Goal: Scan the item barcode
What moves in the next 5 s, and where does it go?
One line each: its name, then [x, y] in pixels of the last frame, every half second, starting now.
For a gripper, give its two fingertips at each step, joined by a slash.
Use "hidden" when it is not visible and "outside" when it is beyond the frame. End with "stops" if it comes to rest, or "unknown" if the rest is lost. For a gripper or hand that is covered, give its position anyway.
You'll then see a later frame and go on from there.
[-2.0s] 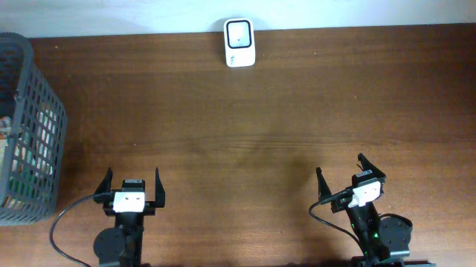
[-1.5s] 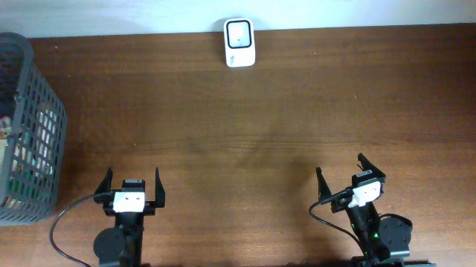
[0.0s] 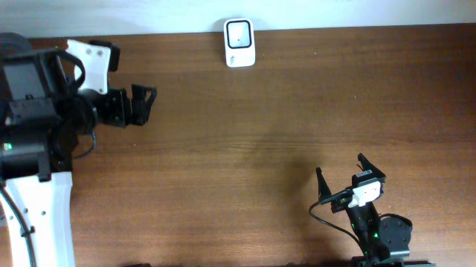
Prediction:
green-lidded jar: hidden hidden hidden hidden hidden hidden hidden hidden hidden [150, 59] [230, 122]
robot's left gripper: [114, 84]/[157, 91] outside/[8, 55] outside outside/[4, 165] outside/[15, 173] [3, 210]/[22, 175] [19, 211]/[34, 187] [10, 203]/[23, 182] outside [154, 64]/[180, 58] [217, 121]/[238, 122]

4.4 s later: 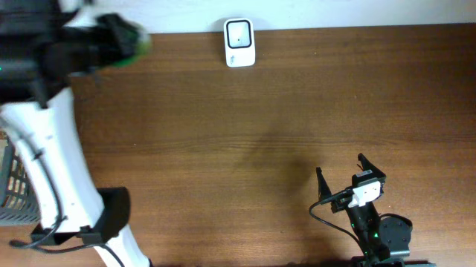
green-lidded jar: [129, 45] [230, 119] [233, 132] [235, 140] stops
robot's left gripper: [118, 49]/[144, 39] [218, 115]/[239, 116] [216, 129]/[236, 131] [218, 135]/[249, 139] [131, 57]/[173, 46] outside outside/[1, 119] outside/[25, 135] [1, 162]/[26, 150] outside/[25, 140] [8, 158]/[30, 148]

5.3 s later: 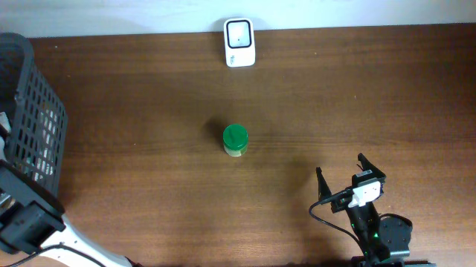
beige and brown pouch: hidden hidden hidden hidden [108, 95] [141, 120] [173, 145] [180, 150] stops
teal packet: hidden hidden hidden hidden [121, 64] [155, 97] [189, 130] [196, 136] stops
robot's left gripper: [7, 160]/[24, 153] [8, 162]/[8, 162] outside outside [150, 113]/[150, 113] [185, 139]/[187, 139] [180, 102]/[204, 98] outside/[31, 33] outside [3, 140]/[27, 121] [27, 145]/[46, 130]

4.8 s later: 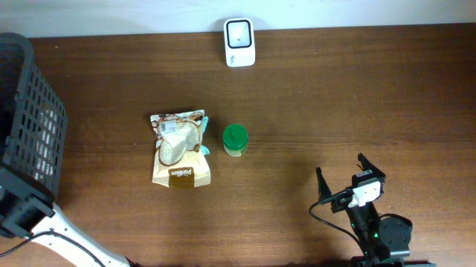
green-lidded jar: [235, 140] [235, 140] [235, 140] [235, 140] [235, 140] [235, 140] [235, 140] [250, 139] [254, 140] stops
white tube with gold cap: [43, 142] [43, 142] [39, 138] [21, 133] hidden [97, 60] [203, 132] [230, 145] stops
robot's left gripper: [18, 143]/[39, 127] [31, 143]/[50, 129] [38, 136]/[40, 135] outside/[0, 111] outside [104, 50]/[106, 49] [201, 124]/[203, 124] [221, 135]/[235, 134] [190, 69]/[212, 67] outside outside

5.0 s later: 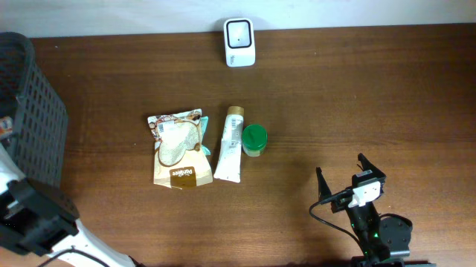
small orange pack: [4, 127] [4, 127] hidden hidden hidden hidden hidden [290, 152] [292, 156] stops
robot's left gripper: outside outside outside/[10, 120] [2, 125]/[2, 125] outside [20, 25]/[20, 25] [228, 86]/[228, 86] [295, 124]/[295, 124] [287, 122]/[301, 130] [169, 86]/[189, 87] [114, 87]/[142, 84]

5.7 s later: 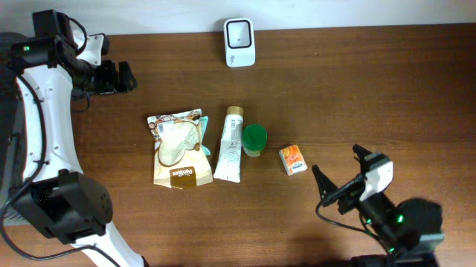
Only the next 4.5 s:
small orange pack: [293, 159] [293, 159] [293, 159] [293, 159] [296, 159] [300, 159] [299, 161] [300, 169] stops
robot's right gripper: [310, 165]/[347, 147] [290, 146]/[311, 138] [277, 168]/[290, 172] [276, 170]/[287, 174] [300, 150]/[315, 152] [291, 135]/[302, 139] [280, 151]/[291, 154] [309, 155]/[324, 159] [300, 176]/[310, 182] [293, 181]/[303, 187]

